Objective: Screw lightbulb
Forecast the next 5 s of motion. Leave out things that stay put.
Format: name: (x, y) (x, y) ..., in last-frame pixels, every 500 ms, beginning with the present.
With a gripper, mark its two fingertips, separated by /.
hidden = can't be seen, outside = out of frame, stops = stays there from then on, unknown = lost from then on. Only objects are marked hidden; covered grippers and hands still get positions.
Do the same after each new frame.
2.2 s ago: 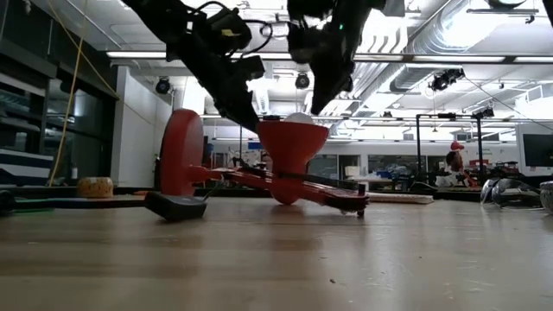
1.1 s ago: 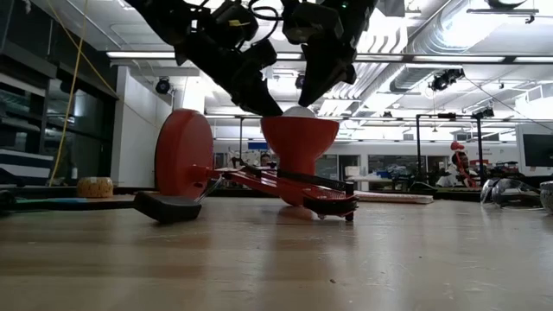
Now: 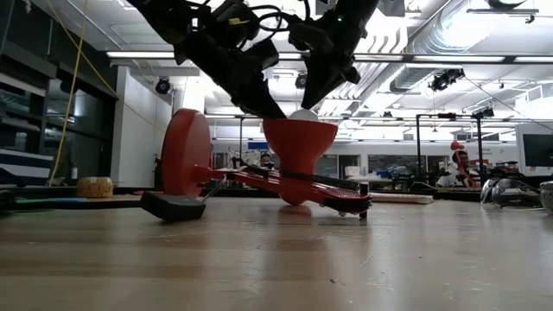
black power cord with inline switch: (153, 206) (153, 206) (153, 206) (153, 206) (153, 206) (154, 206) (156, 206) (159, 204) (165, 202) (172, 200) (173, 200)
robot's left gripper: (286, 123)/(286, 123) (283, 117)/(283, 117) (272, 95)/(272, 95) (284, 83)/(284, 83) (295, 100)/(295, 100) (302, 112)/(302, 112) (303, 120)/(303, 120) (296, 125)/(296, 125) (288, 126)/(288, 126) (274, 117)/(274, 117) (277, 104)/(277, 104)
robot's right gripper: (305, 108)/(305, 108) (302, 103)/(302, 103) (333, 83)/(333, 83) (312, 106)/(312, 106) (311, 115)/(311, 115) (304, 119)/(304, 119) (305, 122)/(305, 122) (307, 124)/(307, 124) (308, 124)/(308, 124) (305, 109)/(305, 109) (312, 112)/(312, 112)

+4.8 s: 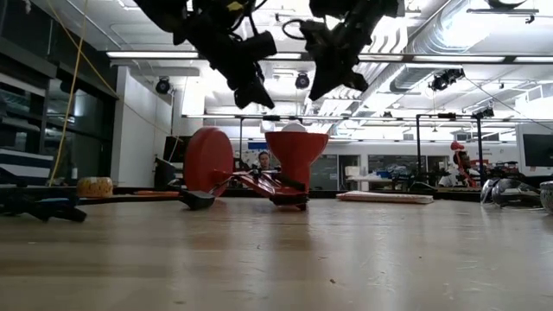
robot's left gripper: (274, 103)/(274, 103) (283, 103)/(283, 103) (291, 117)/(291, 117) (295, 121)/(295, 121) (302, 119)/(302, 119) (294, 123)/(294, 123) (296, 119)/(296, 119) (296, 118)/(296, 118) (296, 117)/(297, 118) (294, 110)/(298, 115) (257, 86)/(264, 87)
robot's right gripper: (311, 102)/(311, 102) (303, 111)/(303, 111) (310, 95)/(310, 95) (313, 88)/(313, 88) (313, 88)/(313, 88) (314, 89)/(314, 89) (314, 89)/(314, 89) (314, 89)/(314, 89) (314, 89)/(314, 89) (314, 89)/(314, 89) (295, 56)/(296, 57)

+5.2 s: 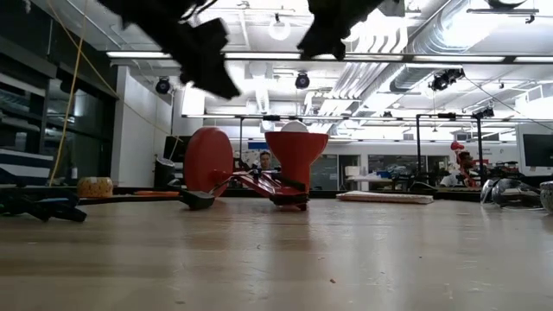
red desk lamp: (257, 167) (257, 167) (257, 167) (257, 167) (257, 167) (265, 165) (267, 165) (268, 164) (269, 164) (283, 164) (328, 162)
white lightbulb: (295, 142) (295, 142) (295, 142) (295, 142) (295, 142) (306, 135) (310, 131) (311, 128) (312, 128) (327, 127) (363, 127)
black power cord with inline switch: (173, 200) (173, 200) (173, 200) (173, 200) (173, 200) (169, 203) (162, 205) (156, 206) (156, 206) (156, 207) (163, 208)
robot's left gripper: (232, 97)/(239, 94) (213, 84)/(220, 76) (246, 114)/(246, 113) (273, 167)/(273, 167) (269, 183)/(269, 183) (273, 187)/(273, 187) (274, 165)/(274, 165) (244, 119)/(244, 119) (193, 109)/(193, 109) (197, 138)/(197, 138) (231, 114)/(231, 114)
robot's right gripper: (298, 52)/(300, 60) (302, 109)/(294, 103) (320, 72)/(324, 68) (358, 44)/(359, 44) (359, 43)/(359, 43) (363, 45)/(363, 45) (350, 27)/(350, 27) outside outside (380, 7)/(380, 8) (409, 23)/(409, 23)

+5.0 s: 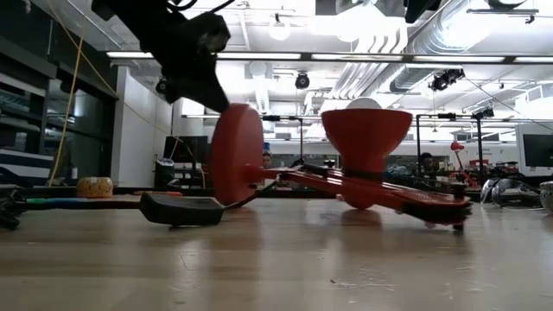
red desk lamp: (328, 162) (374, 162) (382, 162) stops
white lightbulb: (363, 127) (393, 128) (398, 128) stops
black power cord with inline switch: (163, 208) (181, 208) stops
robot's left gripper: (231, 114)/(231, 114) (256, 123)/(256, 123) stops
robot's right gripper: (409, 23)/(409, 23) (406, 20)/(406, 22) (428, 55)/(399, 68) (415, 85)/(384, 87) (433, 80)/(399, 82) (415, 103)/(385, 101) (410, 52)/(388, 60) (408, 42)/(386, 62) (414, 56)/(391, 71) (424, 106)/(387, 103) (411, 113)/(381, 107)

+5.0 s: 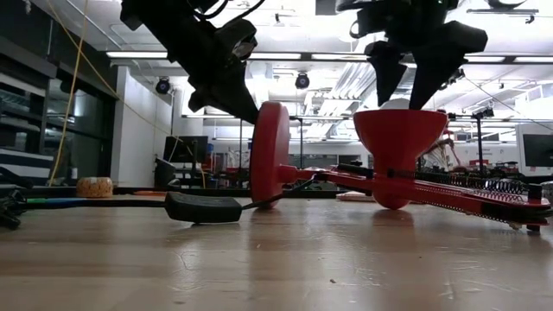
robot's right gripper: (411, 113)/(381, 107) (413, 116)/(382, 114) (415, 121)/(388, 119) (409, 121)/(392, 120) (396, 119)/(403, 121) (385, 117)/(416, 123) (383, 117)/(418, 123) (382, 117)/(418, 123) (374, 115)/(423, 125) (388, 86)/(406, 100) (403, 78)/(381, 93)

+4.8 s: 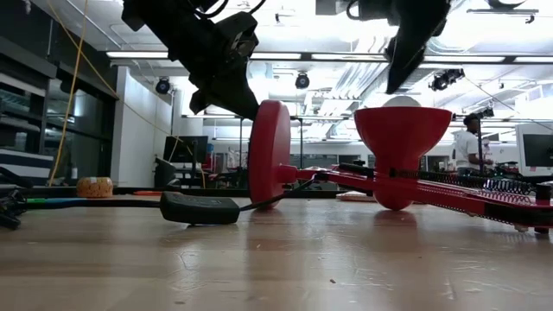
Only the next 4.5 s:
robot's left gripper: (260, 120)/(260, 120) (260, 120)/(260, 120) (260, 120)/(260, 120) (260, 120)/(260, 120) (259, 121)/(259, 121) (256, 124)/(256, 124) (257, 128)/(257, 128) stops
robot's right gripper: (394, 74)/(387, 95) (411, 92)/(376, 92) (427, 91)/(380, 93) (427, 112)/(375, 111) (419, 116)/(379, 115) (413, 121)/(385, 122) (388, 117)/(403, 125) (375, 116)/(419, 125) (379, 114)/(419, 125) (386, 118)/(432, 127)

